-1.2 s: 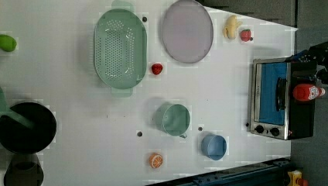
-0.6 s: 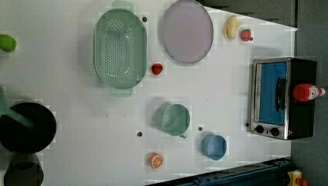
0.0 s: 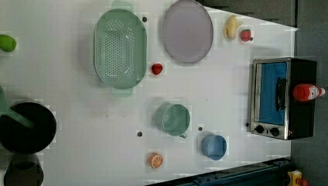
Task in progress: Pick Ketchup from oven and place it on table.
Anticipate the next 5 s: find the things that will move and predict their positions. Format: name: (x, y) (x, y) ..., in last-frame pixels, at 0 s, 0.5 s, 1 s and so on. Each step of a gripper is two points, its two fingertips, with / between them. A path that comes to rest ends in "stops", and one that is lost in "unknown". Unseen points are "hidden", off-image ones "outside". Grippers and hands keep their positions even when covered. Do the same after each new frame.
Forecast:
red ketchup bottle: (307, 92) (307, 92) (307, 92) (307, 90) (308, 90) (309, 90) (319, 81) (324, 67) (279, 73) (239, 87) (224, 99)
black robot gripper: outside outside outside (309, 78)/(310, 102) (311, 80)/(311, 100) (312, 82)/(313, 99) (319, 78)/(319, 96) outside (273, 67)/(284, 88) (233, 82)/(246, 95) (216, 94)/(228, 104)

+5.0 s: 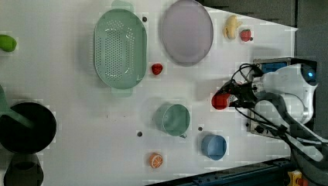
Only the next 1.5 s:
red ketchup bottle: (224, 99) (216, 101) stops
black robot gripper: (216, 94)/(229, 104) (209, 94)/(222, 106) (243, 77)/(255, 96) outside

